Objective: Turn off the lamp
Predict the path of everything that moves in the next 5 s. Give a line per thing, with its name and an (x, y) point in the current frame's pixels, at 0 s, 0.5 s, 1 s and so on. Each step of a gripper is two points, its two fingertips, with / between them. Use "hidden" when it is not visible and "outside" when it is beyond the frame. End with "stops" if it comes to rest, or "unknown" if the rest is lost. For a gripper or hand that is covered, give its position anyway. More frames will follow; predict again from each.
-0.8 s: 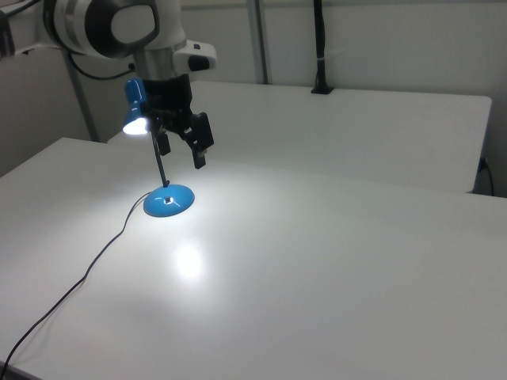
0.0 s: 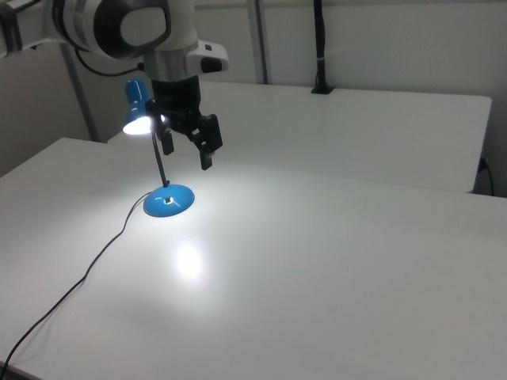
gripper: (206, 167)/(172, 154) (207, 163)/(171, 151) (195, 165)/(181, 162) (173, 174)/(172, 174) (169, 191)/(169, 191) (171, 196)/(170, 196) (178, 192)/(178, 193) (166, 196)/(166, 196) stops

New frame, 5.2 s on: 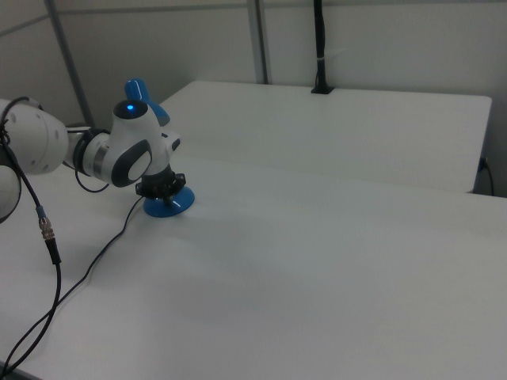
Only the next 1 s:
gripper: (168, 203)/(168, 203) (176, 208)/(175, 208) (181, 181)/(171, 179)

